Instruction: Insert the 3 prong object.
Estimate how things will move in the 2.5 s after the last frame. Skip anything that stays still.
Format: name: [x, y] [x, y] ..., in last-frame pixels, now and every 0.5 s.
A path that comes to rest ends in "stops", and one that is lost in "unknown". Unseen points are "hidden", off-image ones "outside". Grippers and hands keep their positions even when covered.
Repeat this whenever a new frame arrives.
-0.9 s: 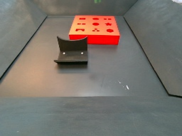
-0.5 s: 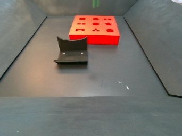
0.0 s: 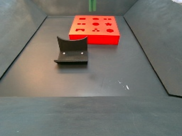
green three-prong peg: [92, 3] [93, 6] [94, 8] [95, 11] [95, 15] [96, 15]

